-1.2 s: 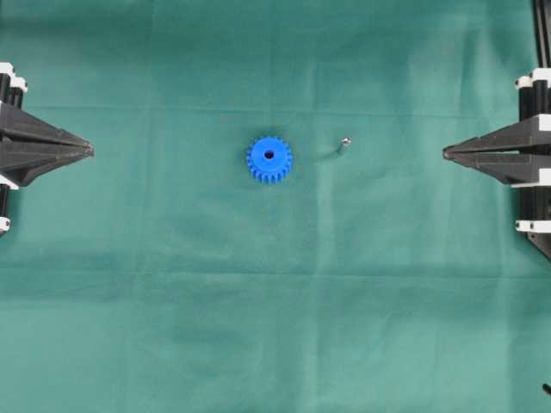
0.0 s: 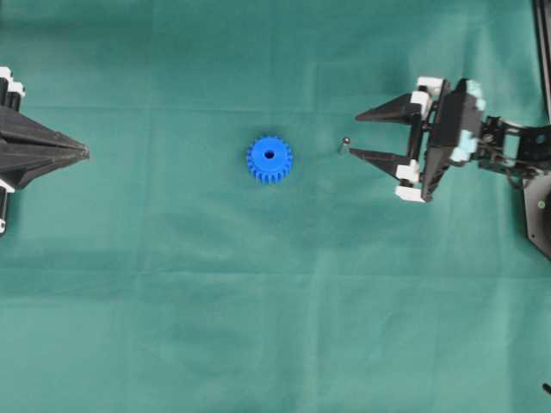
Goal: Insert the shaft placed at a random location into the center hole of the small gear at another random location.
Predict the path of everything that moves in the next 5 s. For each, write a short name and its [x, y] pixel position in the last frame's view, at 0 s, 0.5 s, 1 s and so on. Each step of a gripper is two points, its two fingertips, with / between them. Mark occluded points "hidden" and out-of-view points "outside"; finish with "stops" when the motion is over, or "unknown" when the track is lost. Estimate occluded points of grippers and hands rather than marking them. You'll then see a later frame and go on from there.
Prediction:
small metal shaft: [343, 145] [343, 145] [343, 145] [343, 143] [342, 138] [287, 145] [268, 146] [263, 149] [268, 144] stops
robot's right gripper: [347, 145]/[358, 104] [333, 146]/[344, 110] [336, 137]/[340, 123] [337, 133]/[341, 118] [335, 131]/[339, 116] [280, 138]/[283, 122] [253, 137]/[257, 121] [254, 144]/[257, 129] [256, 137]/[260, 121] [260, 140]/[263, 125] [258, 141]/[262, 126]

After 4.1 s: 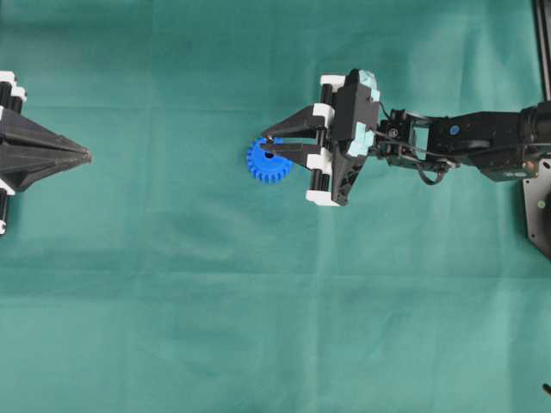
small metal shaft: [269, 143] [269, 143] [268, 144] [268, 146] [269, 151] [270, 153] stops
robot's right gripper: [259, 135]/[262, 119] [259, 143]/[263, 127] [257, 140]/[261, 124] [256, 136]/[260, 120] [258, 143]/[262, 128] [258, 146]/[262, 132] [259, 148]/[263, 134] [256, 162]/[267, 121] [253, 157]/[267, 109] [278, 149]/[290, 97] [351, 162]/[361, 108]

